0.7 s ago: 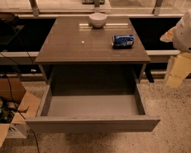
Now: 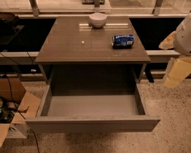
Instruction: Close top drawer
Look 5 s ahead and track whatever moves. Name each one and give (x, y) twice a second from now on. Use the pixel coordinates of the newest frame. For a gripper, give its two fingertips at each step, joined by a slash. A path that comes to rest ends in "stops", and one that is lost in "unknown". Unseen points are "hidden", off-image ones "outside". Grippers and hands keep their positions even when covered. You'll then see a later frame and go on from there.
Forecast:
gray wooden drawer: (93, 97) (93, 97) (93, 97) (93, 97) (93, 97) (93, 97) (94, 95) (94, 89) (94, 85) stops
robot gripper with yellow fingers: (159, 47)/(166, 89) (154, 74)/(158, 102) (148, 102)/(150, 116) (142, 120)/(143, 124) (135, 123)/(137, 128) (127, 128)/(130, 133) (124, 128)/(126, 133) (121, 124)/(123, 128) (120, 123)/(122, 126) (120, 122)/(122, 126) (117, 115)/(119, 118)

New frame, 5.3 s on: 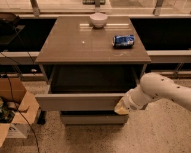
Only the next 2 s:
gray wooden drawer: (94, 83) (94, 82) (94, 79) (94, 74) (94, 72)
robot gripper with yellow fingers: (115, 108)/(116, 112) (114, 103)/(114, 112) (115, 96)/(113, 118) (118, 83)/(113, 112) (117, 81)/(112, 108)

